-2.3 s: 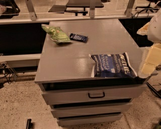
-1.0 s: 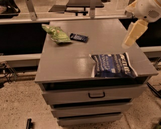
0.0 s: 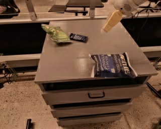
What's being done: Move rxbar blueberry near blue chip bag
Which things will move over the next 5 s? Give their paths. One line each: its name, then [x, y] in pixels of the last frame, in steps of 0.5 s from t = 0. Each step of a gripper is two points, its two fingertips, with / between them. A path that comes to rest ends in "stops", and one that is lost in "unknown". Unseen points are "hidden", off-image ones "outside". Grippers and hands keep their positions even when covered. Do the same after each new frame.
robot gripper with yellow fingers: [103, 31]/[109, 2] [99, 34]/[107, 7] [95, 36]/[106, 13] [91, 38]/[102, 17] [87, 39]/[97, 22] [85, 41]/[95, 25] [83, 43]/[92, 28] [81, 46]/[89, 30] [79, 46]/[86, 32] [79, 43]/[84, 33] [79, 41]/[83, 35]

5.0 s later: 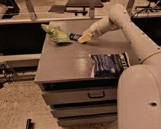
dark blue rxbar blueberry bar: [78, 38] [80, 35] [81, 33] [83, 30] [87, 30] [92, 30] [97, 33] [101, 37] [102, 40] [98, 42] [91, 43]
robot gripper with yellow fingers: [79, 41]/[83, 35] [80, 38]/[83, 32] [82, 35]/[84, 30] [84, 33]/[86, 27] [88, 32]/[90, 26] [94, 33]/[96, 26] [99, 36]/[101, 29] [103, 39]/[105, 33] [104, 42]/[105, 36] [101, 44]/[102, 37] [94, 45]/[94, 38]

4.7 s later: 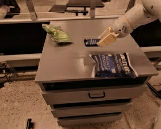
dark blue rxbar blueberry bar: [96, 43] [89, 43] [84, 43] [84, 43] [88, 42] [96, 40] [104, 39] [115, 40] [127, 44] [132, 48] [134, 51]
robot gripper with yellow fingers: [98, 45]/[99, 38] [93, 45]/[92, 38] [88, 45]/[86, 38] [87, 45]/[86, 38] [92, 44]/[90, 36] [99, 43]/[98, 35] [108, 42]/[107, 33] [118, 43]/[119, 35] [130, 47]/[131, 39] [134, 52]/[136, 44] [136, 55]/[139, 48]

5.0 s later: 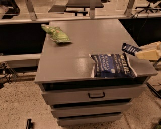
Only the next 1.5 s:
dark blue rxbar blueberry bar: [134, 51] [135, 54] [136, 57] [137, 62]
robot gripper with yellow fingers: [136, 55]/[139, 48] [137, 58]/[141, 51] [139, 61]/[143, 55] [138, 64]/[147, 56]

